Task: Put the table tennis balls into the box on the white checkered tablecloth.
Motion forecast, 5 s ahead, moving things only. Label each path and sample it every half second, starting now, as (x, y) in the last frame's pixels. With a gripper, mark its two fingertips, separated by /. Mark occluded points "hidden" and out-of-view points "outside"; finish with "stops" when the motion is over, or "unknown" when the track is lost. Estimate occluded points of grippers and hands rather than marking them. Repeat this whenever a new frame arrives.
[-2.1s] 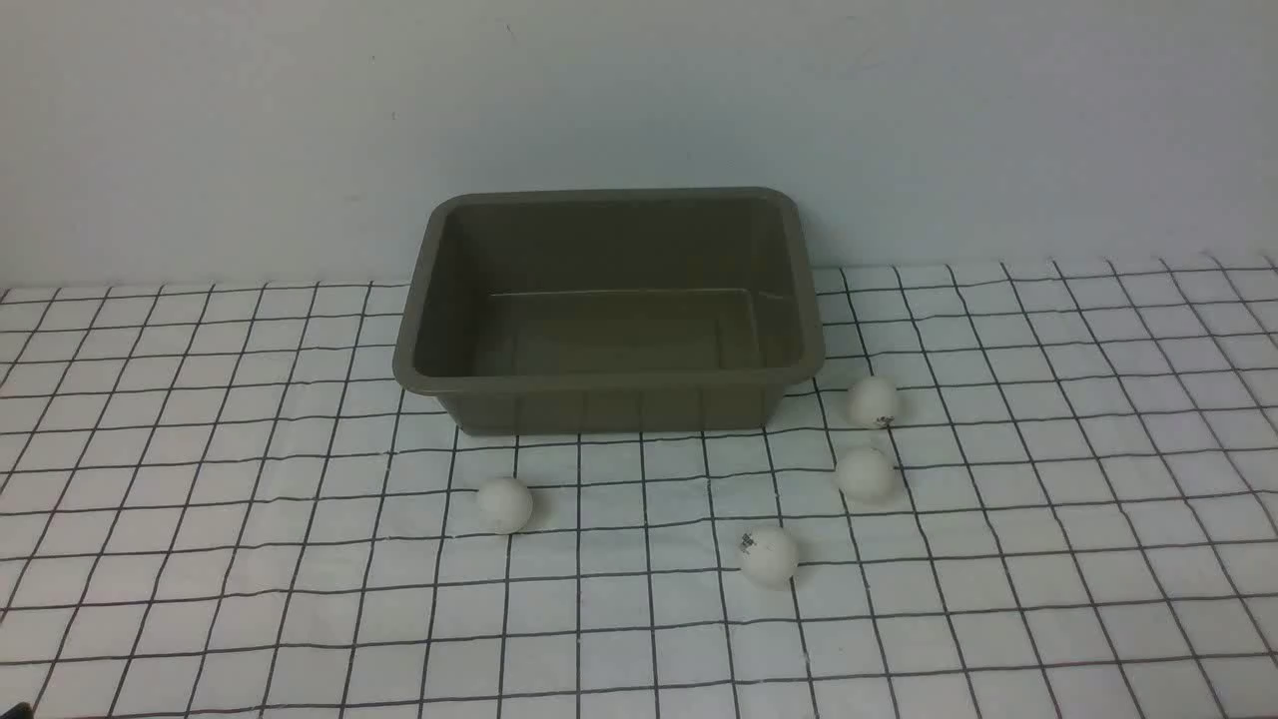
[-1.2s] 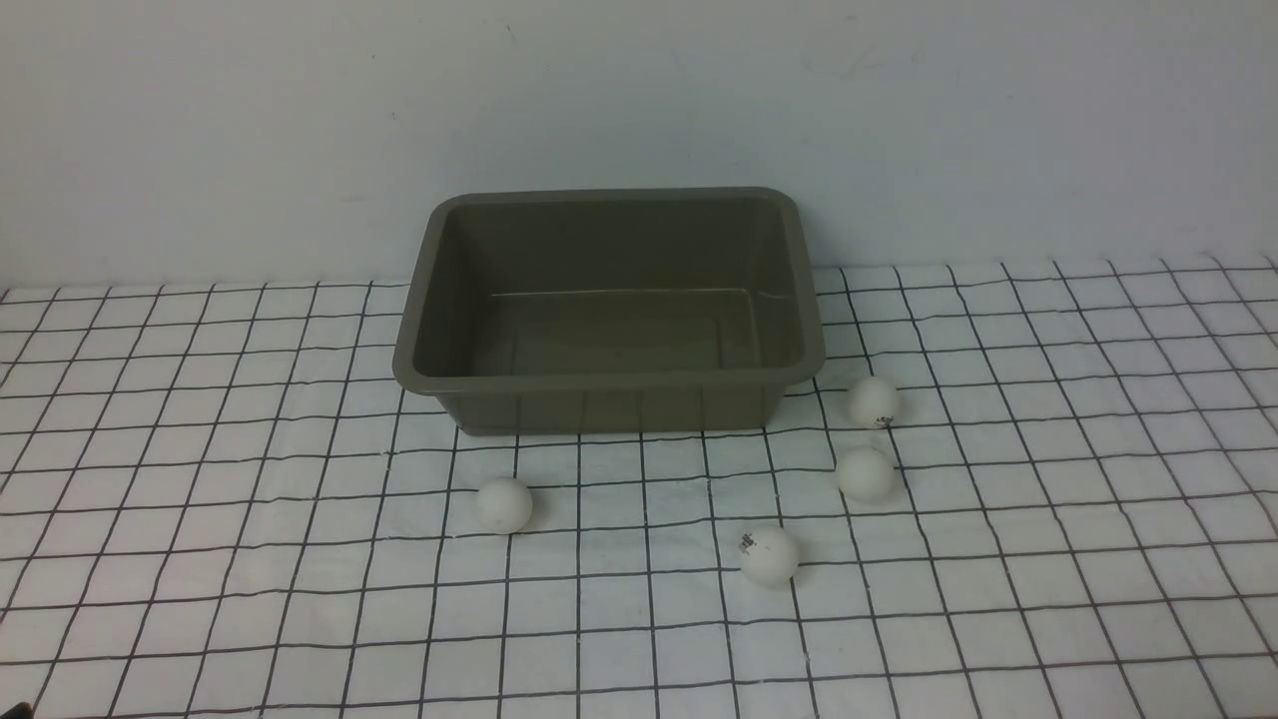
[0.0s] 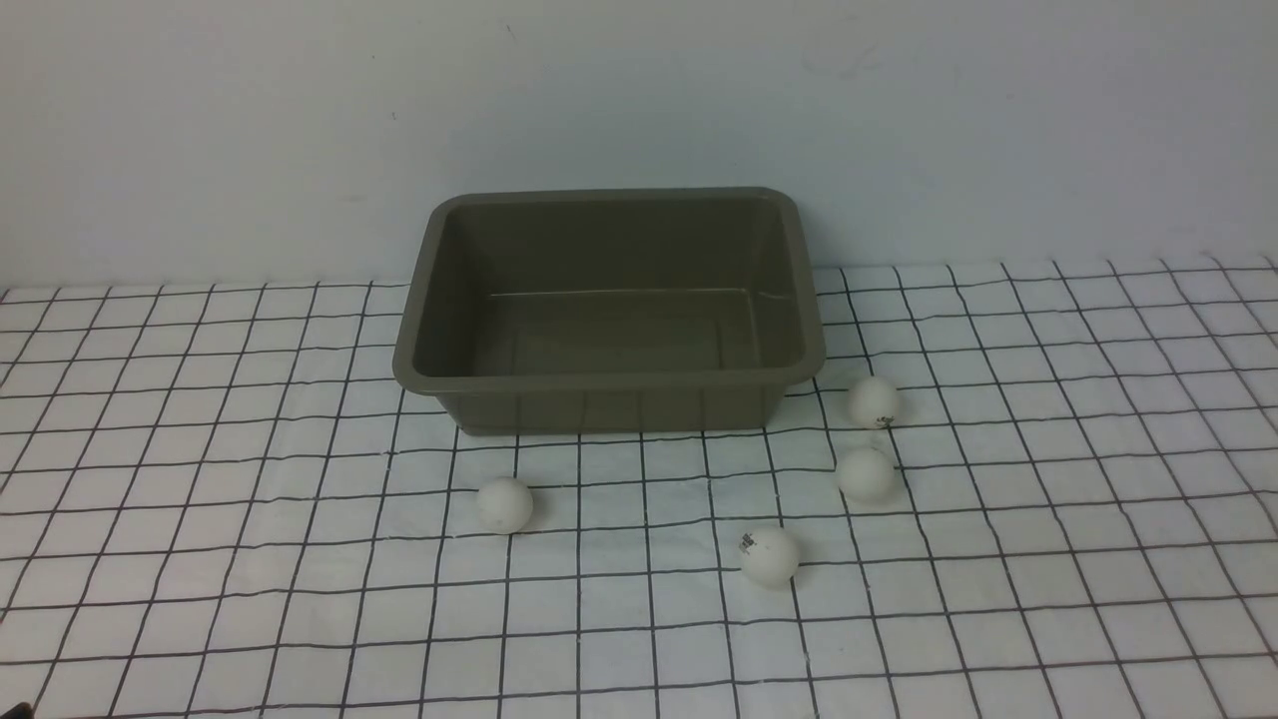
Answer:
robot's left gripper: outside outside (71, 709)/outside (99, 667)/(159, 655) (111, 673)/(172, 663) (121, 676)/(182, 668) (200, 589)/(283, 621) (436, 529)/(490, 538) (435, 418)/(475, 430) (352, 424)/(414, 447) (455, 459)/(513, 480)

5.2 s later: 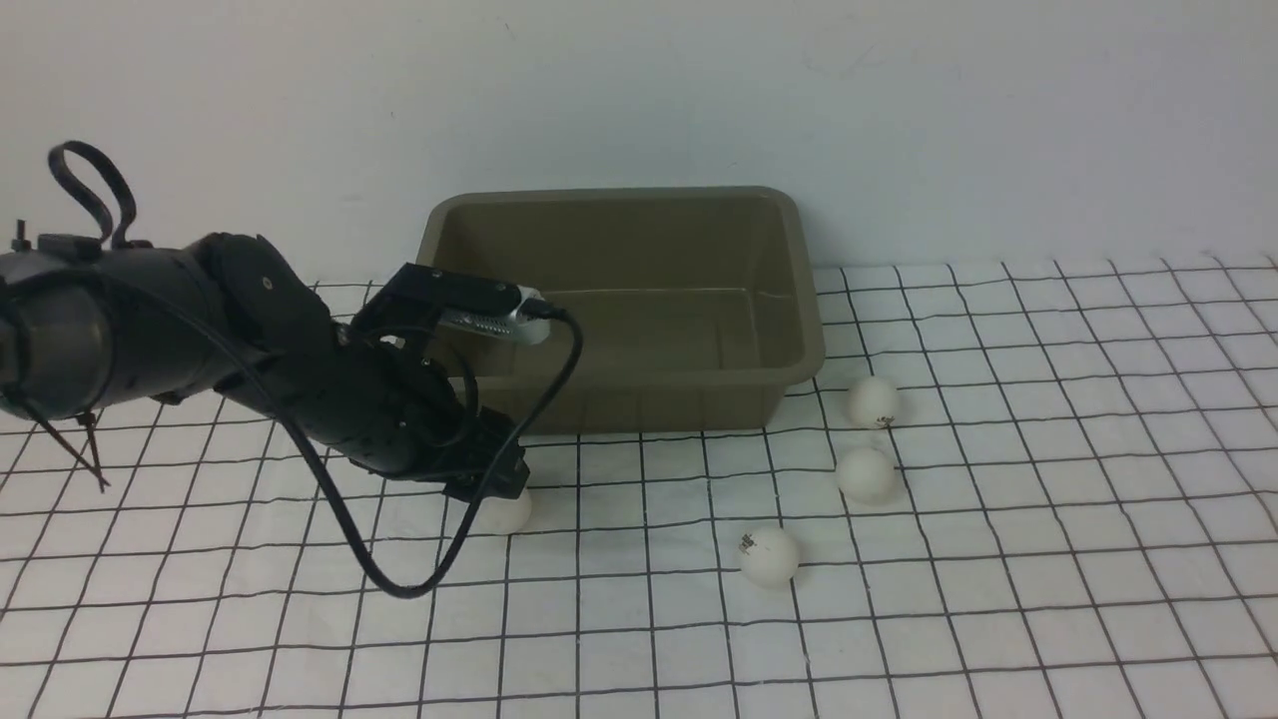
white table tennis ball: (505, 505) (505, 505) (511, 510) (528, 393) (495, 309) hidden hidden hidden hidden hidden hidden
robot's left gripper: (465, 468)/(522, 485) (487, 487)/(541, 500) (494, 490)/(533, 500) (516, 425)/(554, 443) (497, 255)/(532, 275) (462, 263)/(507, 290) (339, 141)/(396, 179) (259, 192)/(324, 243) (246, 198)/(312, 253) (246, 198)/(311, 254) (235, 204)/(302, 260)
robot's right gripper: outside outside outside outside outside outside outside (1197, 455)/(1264, 410) (1039, 313)/(1080, 286) (926, 359)/(963, 333) (870, 383)/(906, 361)

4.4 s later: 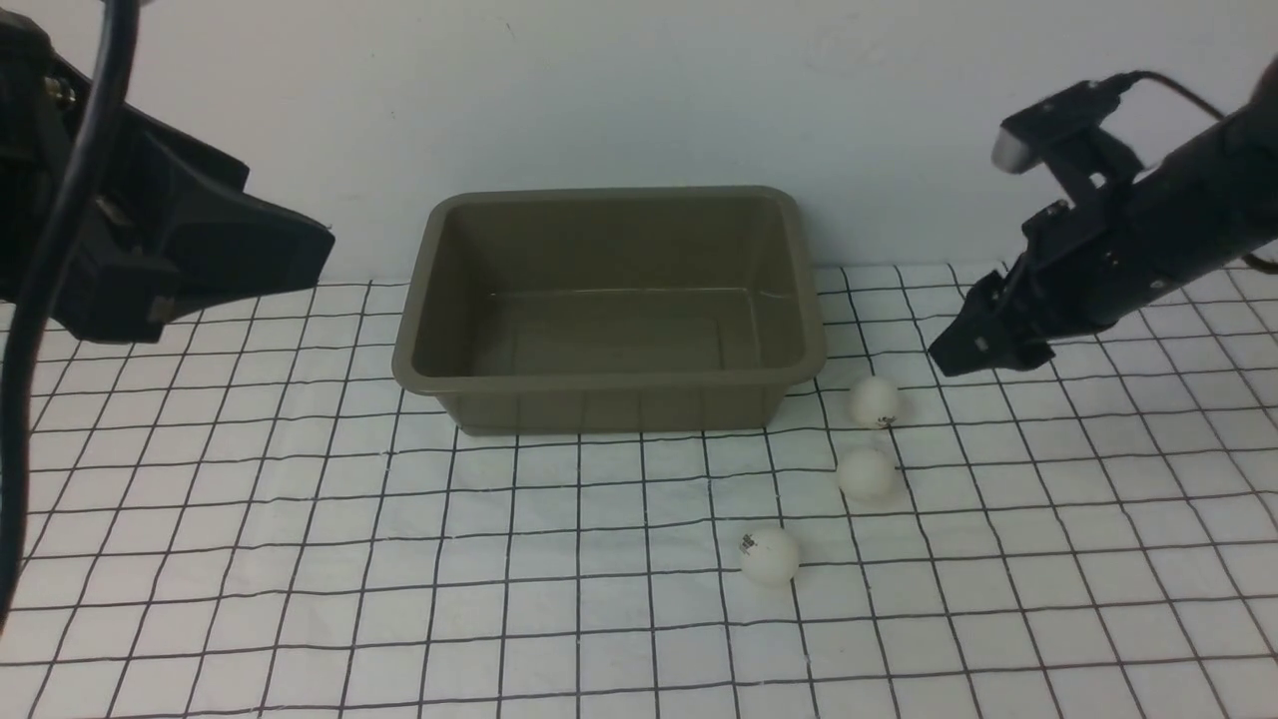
white table tennis ball: (875, 401) (875, 401) (875, 401) (895, 369) (765, 286) (647, 281) (534, 289) (497, 290) stops
white table tennis ball: (865, 475) (865, 475) (865, 475) (865, 475) (865, 475) (865, 475) (865, 475) (865, 475) (865, 475) (880, 432) (827, 327)
robot's left gripper: (246, 198)/(312, 253) (235, 204)/(302, 260) (235, 207)/(302, 262) (235, 206)/(302, 262) (234, 200)/(301, 255) (233, 199)/(300, 254) (229, 179)/(298, 234) (227, 177)/(296, 232) (226, 163)/(297, 217) stops
robot's right gripper: (938, 357)/(976, 330) (870, 380)/(907, 357) (863, 406)/(899, 385) (874, 398)/(906, 380) (759, 258)/(787, 237) (745, 290)/(785, 252) (925, 247)/(964, 206) (888, 467)/(928, 428) (857, 494)/(898, 457) (857, 479)/(887, 453) (880, 297)/(917, 271)

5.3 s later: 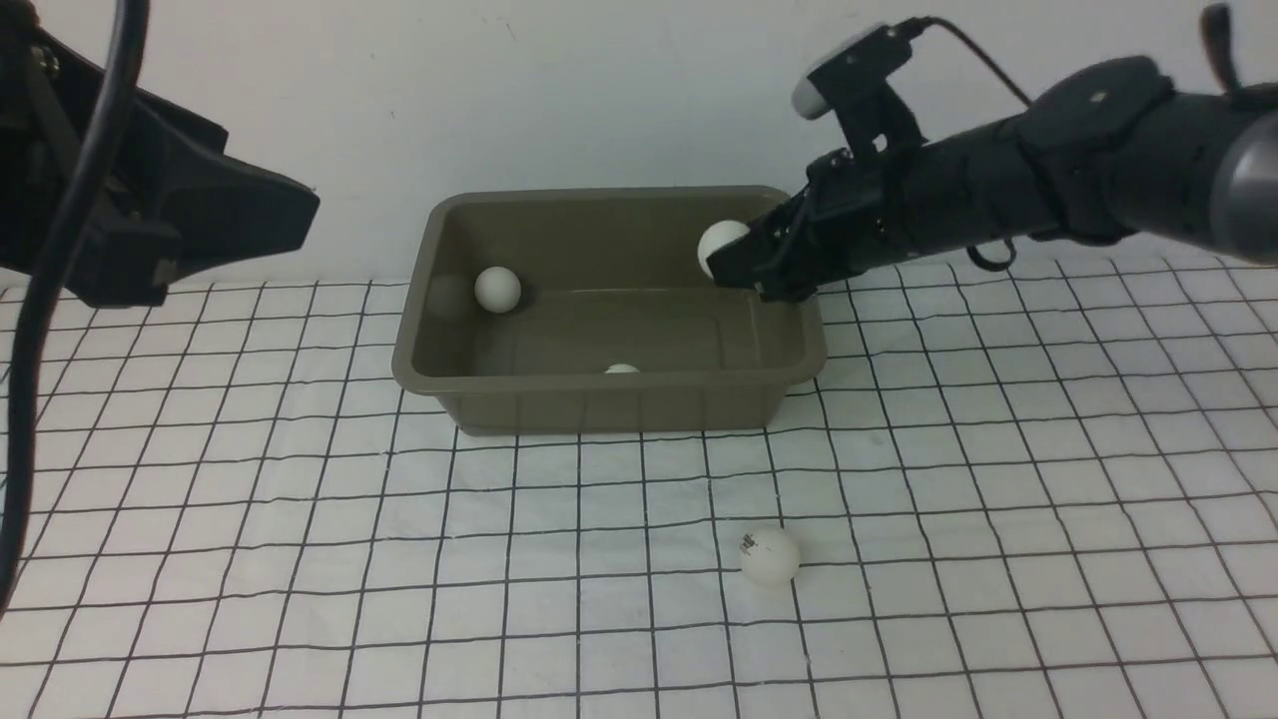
white table tennis ball: (621, 387) (621, 387) (610, 387) (596, 387) (565, 389) (535, 391) (551, 390) (568, 389) stops
white table tennis ball: (727, 250) hidden hidden (655, 387) stops
white table tennis ball with logo: (769, 555) (769, 555) (769, 555) (769, 555) (769, 555) (763, 555) (791, 452) (751, 322) (694, 322) (674, 336) (646, 296)
robot's right gripper: (726, 256)/(756, 232) (792, 225)/(831, 183) (995, 224)/(1040, 182) (809, 527)/(853, 479) (765, 558)/(810, 514) (739, 565)/(783, 525) (756, 510)/(785, 483) (728, 263)/(760, 235) (694, 218)/(745, 177) outside outside

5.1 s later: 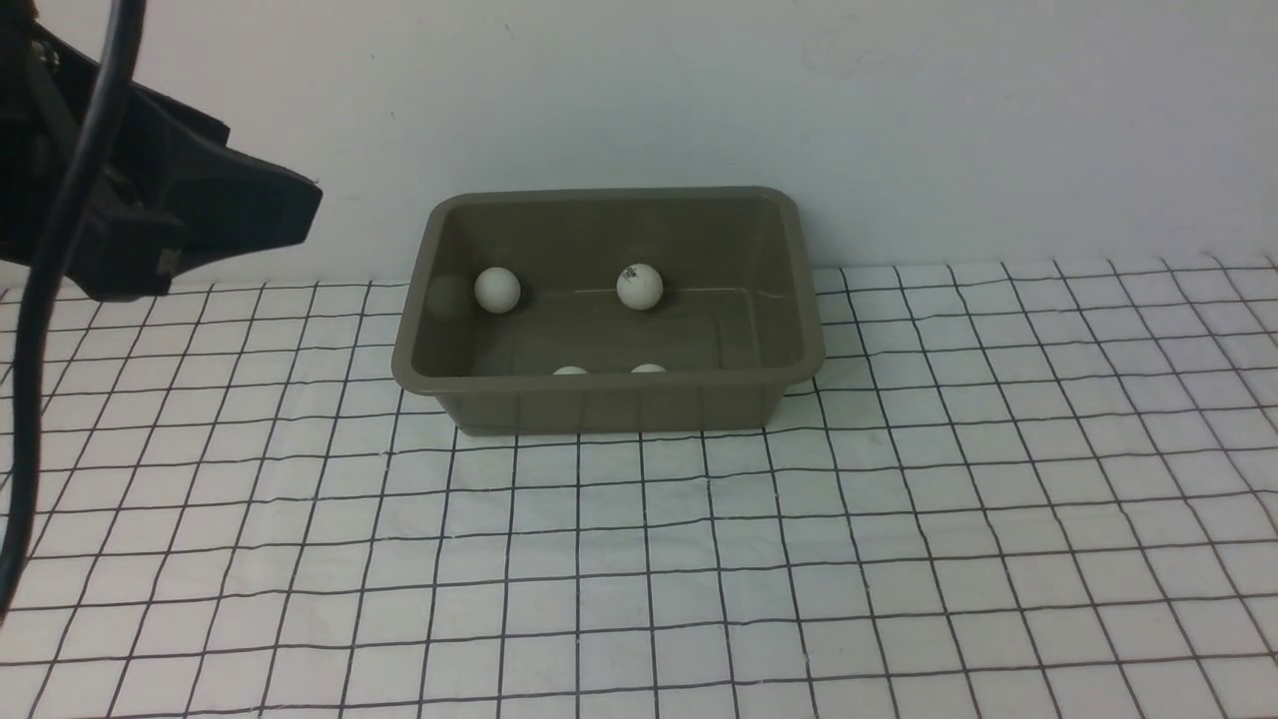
white table tennis ball with logo: (639, 286) (659, 291) (689, 290) (687, 289) (667, 294) (652, 296) (659, 296) stops
robot's left gripper: (227, 155)/(299, 207) (227, 155)/(299, 207) (228, 155)/(300, 207) (287, 79)/(361, 114) (308, 46)/(382, 72) (106, 86)/(200, 126) outside/(26, 582) outside outside outside outside
robot's right gripper: outside outside outside outside (1258, 605)/outside (1238, 650)/outside (1228, 679)/outside (1224, 696)/outside stops

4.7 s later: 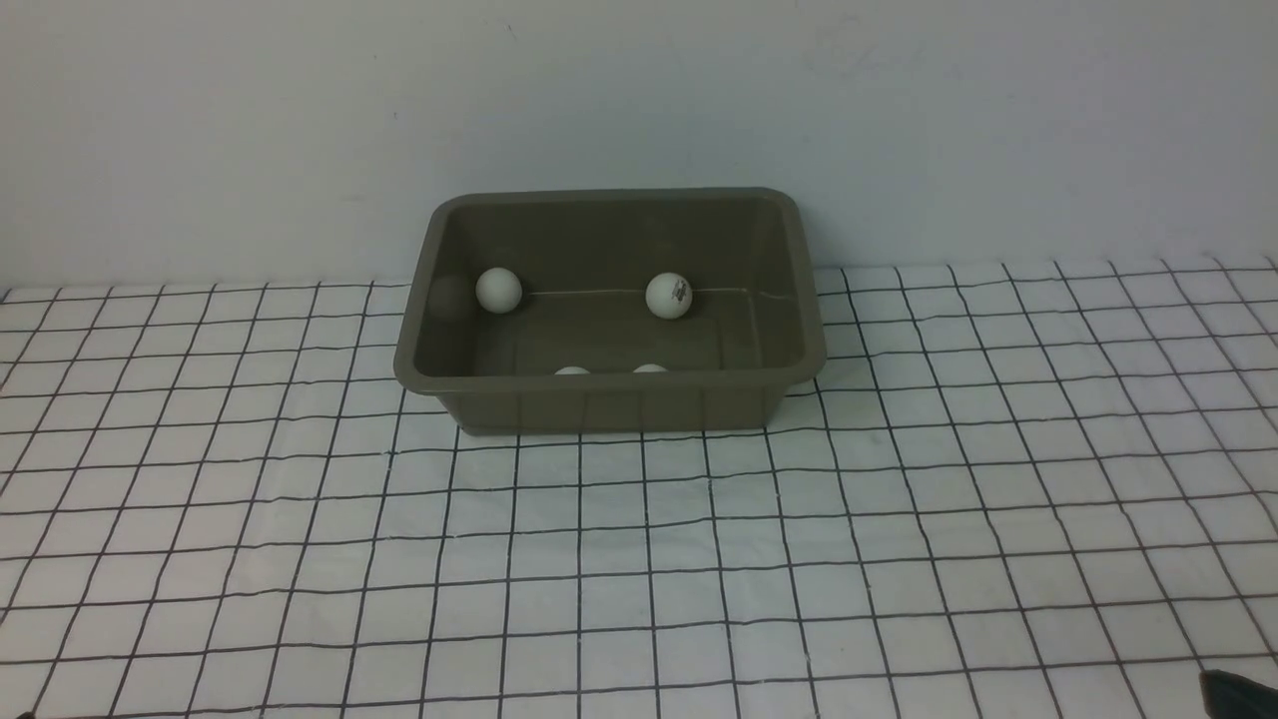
robot's right gripper: (1224, 696)/outside (1224, 696)/outside (1264, 661)/outside outside outside outside outside stops

